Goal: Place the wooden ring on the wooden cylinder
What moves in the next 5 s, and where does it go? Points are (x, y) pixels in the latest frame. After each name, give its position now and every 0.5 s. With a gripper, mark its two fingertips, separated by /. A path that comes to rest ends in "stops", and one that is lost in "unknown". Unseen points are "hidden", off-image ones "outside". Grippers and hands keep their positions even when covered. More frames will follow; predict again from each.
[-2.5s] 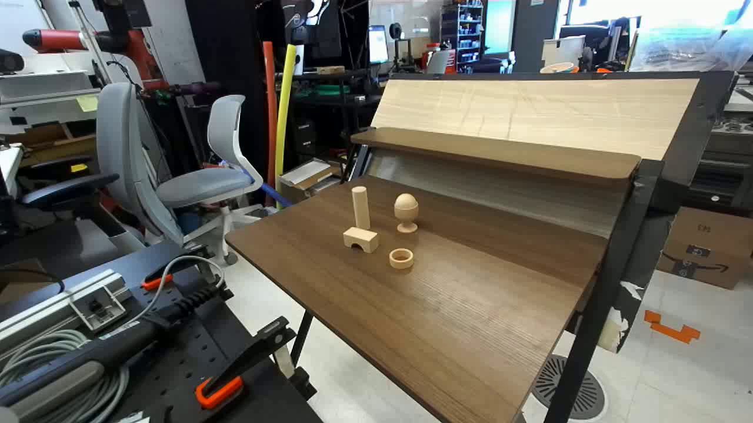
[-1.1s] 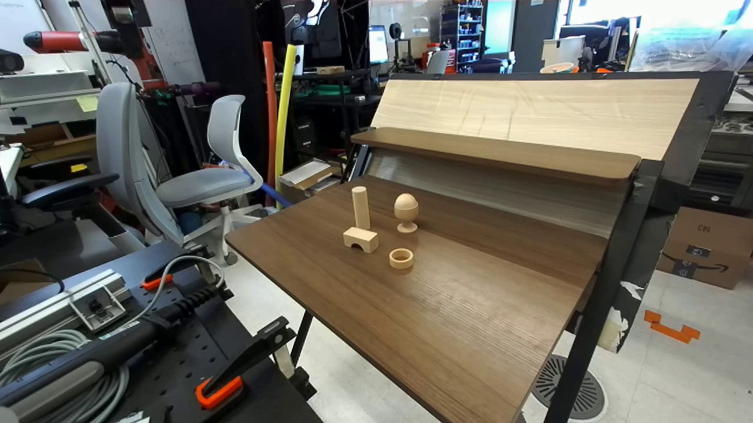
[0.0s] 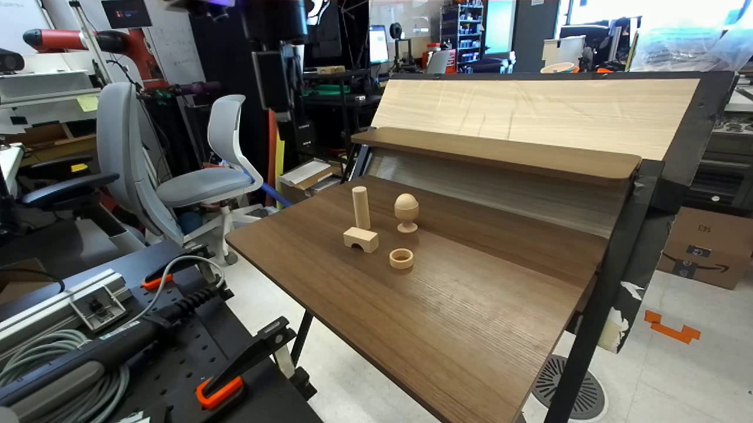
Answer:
gripper: (289, 137)/(298, 122) (349, 175)/(364, 153) (380, 212)/(401, 189) (383, 232)/(408, 210) (382, 251)/(408, 229) (381, 253)/(407, 230) (373, 272)/(400, 250) (376, 267)/(405, 245) (384, 261)/(411, 240) (387, 267)/(413, 245) (400, 268)/(412, 257)

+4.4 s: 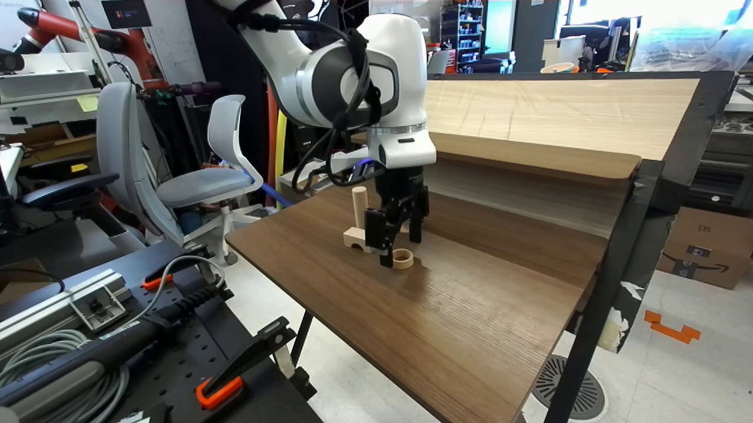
wooden ring: (401, 258) (403, 257) (405, 256) (405, 245) (404, 219) (385, 203) (364, 189) (356, 185) stops
gripper: (387, 265)/(413, 243) (397, 269)/(412, 256) (403, 267)/(415, 256) (403, 254)/(414, 243) (404, 229)/(415, 218) (382, 210)/(393, 200) (361, 195)/(372, 186) (356, 192)/(366, 183) (352, 190)/(362, 181) (353, 187)/(362, 177) (354, 184)/(363, 175)

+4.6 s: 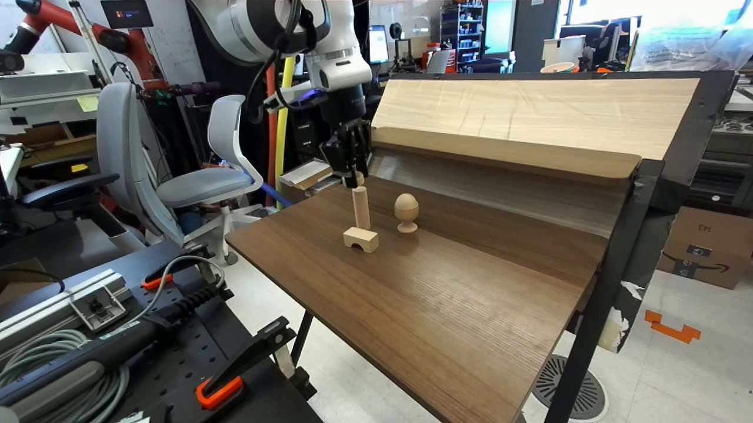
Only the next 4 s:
gripper: (353, 186)/(363, 177) (354, 184)/(364, 175) (356, 185)/(366, 176) (357, 189)/(366, 180) (358, 190)/(367, 181) (356, 191)/(369, 177) (352, 190)/(370, 172) (339, 193)/(363, 183) (343, 150)/(370, 140)

